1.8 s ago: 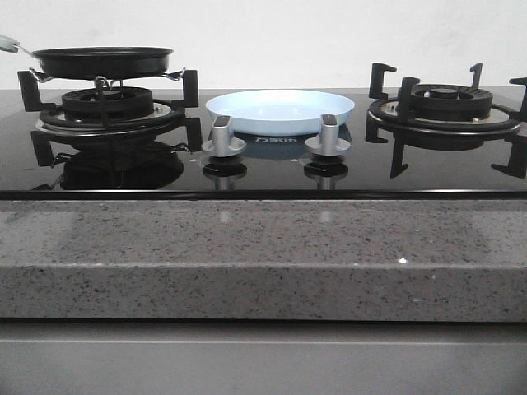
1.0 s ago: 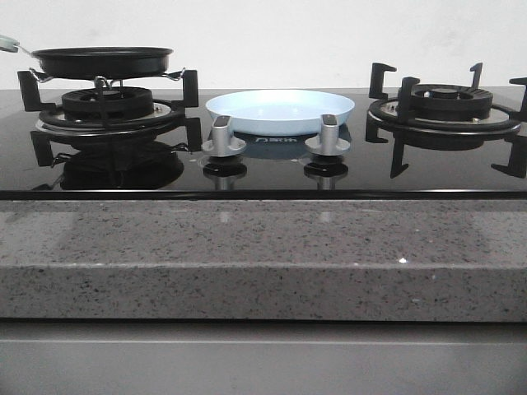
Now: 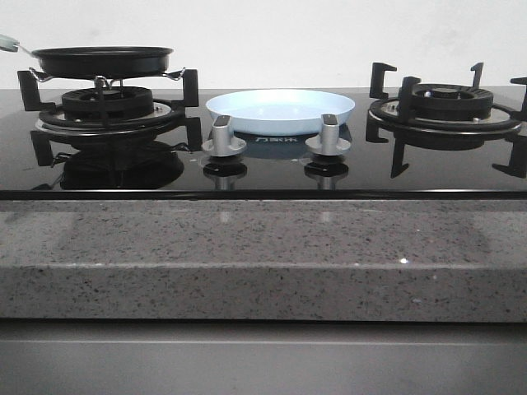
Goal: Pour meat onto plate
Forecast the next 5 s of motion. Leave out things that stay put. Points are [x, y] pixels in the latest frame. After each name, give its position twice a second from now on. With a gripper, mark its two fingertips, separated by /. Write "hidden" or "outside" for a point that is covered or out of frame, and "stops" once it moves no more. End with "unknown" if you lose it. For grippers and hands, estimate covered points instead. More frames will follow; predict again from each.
robot's right gripper: outside outside outside outside outside outside [359, 29]/[404, 30] [336, 65]/[367, 65] [331, 91]/[359, 93] [329, 106]/[347, 108] [333, 108]/[340, 108]

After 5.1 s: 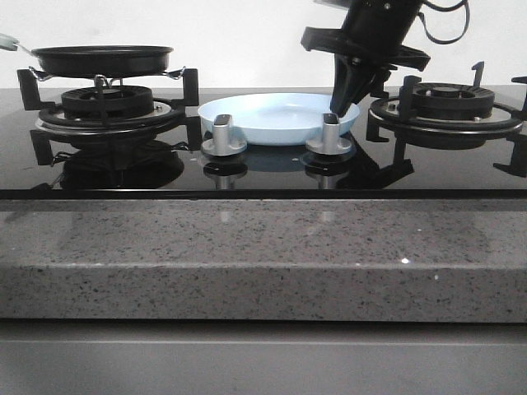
light blue plate: [278, 118] [276, 110] [280, 109] [284, 108] [283, 113] [282, 117] stops
robot's right gripper: [333, 107]/[336, 108] [330, 93]/[332, 94] [340, 1]/[342, 2] [361, 42]/[364, 43] [358, 90]/[360, 91] stops

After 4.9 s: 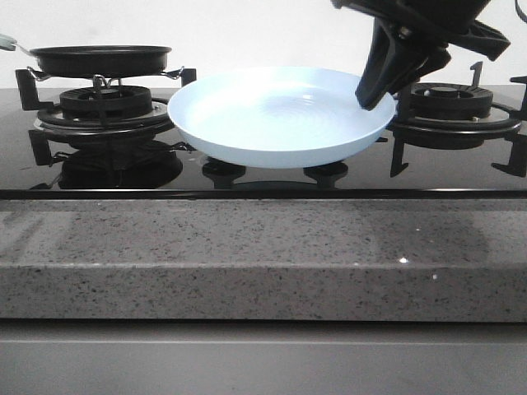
black frying pan: [102, 62] [102, 62] [102, 61] [99, 42] [108, 17] [172, 17] [225, 17] [236, 13] [246, 4] [244, 4] [230, 2]
brown meat slices: hidden hidden hidden hidden [102, 15] [169, 22] [224, 28] [234, 30] [244, 27] [251, 80] [256, 123]

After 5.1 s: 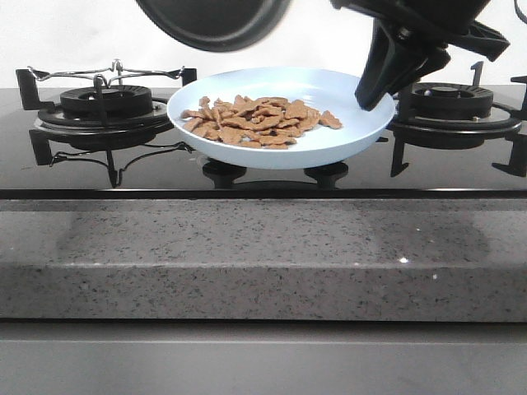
light blue plate: [282, 117] [282, 117] [282, 117] [282, 117] [282, 117] [282, 117] [282, 117] [282, 117] [282, 113] [290, 76] [285, 78]
black frying pan: [211, 0] [152, 13] [107, 34] [101, 50] [109, 62] stops
brown meat slices: [256, 123] [256, 123] [256, 123] [256, 123] [256, 123] [256, 123] [256, 123] [256, 123] [257, 119] [267, 81] [266, 83]
robot's right gripper: [358, 92]/[360, 93] [358, 93]/[360, 93] [358, 93]/[360, 93] [358, 93]/[360, 93] [358, 93]/[360, 93] [358, 93]/[360, 93] [358, 93]/[360, 93] [358, 93]/[360, 93] [358, 93]/[360, 93] [371, 45]/[373, 45] [351, 40]/[353, 40]

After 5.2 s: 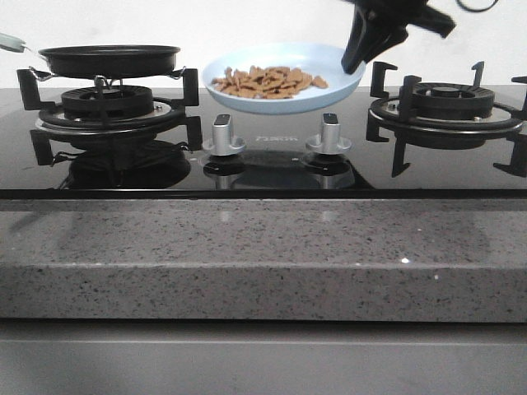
light blue plate: [283, 78] [282, 109] [280, 112] [279, 114] stops
brown meat slices: [265, 83] [264, 112] [263, 113] stops
robot's right gripper: [344, 60]/[346, 60] [337, 96]/[340, 97] [328, 58]/[359, 67] outside outside outside outside outside stops

